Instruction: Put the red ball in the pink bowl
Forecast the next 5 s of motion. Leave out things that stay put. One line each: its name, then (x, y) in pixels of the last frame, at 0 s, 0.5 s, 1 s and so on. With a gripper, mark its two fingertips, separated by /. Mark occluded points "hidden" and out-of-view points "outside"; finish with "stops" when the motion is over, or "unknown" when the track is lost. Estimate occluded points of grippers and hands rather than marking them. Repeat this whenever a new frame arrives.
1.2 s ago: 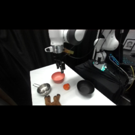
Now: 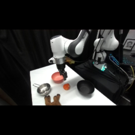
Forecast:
red ball: (66, 87) (66, 87) (66, 87) (66, 87) (66, 87) (66, 87) (66, 87) (66, 86) (66, 83) (64, 78) (61, 74)
gripper: (61, 75)/(65, 80) (63, 78)/(66, 83) (65, 80)/(69, 86) (66, 82)/(69, 88) (66, 83)/(69, 89) (66, 84)/(69, 89) (67, 86)/(68, 88) (67, 86)/(67, 87) (66, 83)/(67, 84) (65, 79)/(65, 79) (61, 74)/(61, 74)

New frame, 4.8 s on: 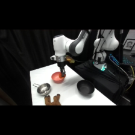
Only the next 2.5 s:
red ball: (62, 75) (60, 73) (57, 71) (57, 74) (58, 77) (57, 78)
gripper: (63, 76)/(63, 76) (59, 71)/(60, 72) (58, 71)/(58, 72) (58, 73)/(58, 74) (57, 72)/(57, 75) (56, 69)/(56, 73)

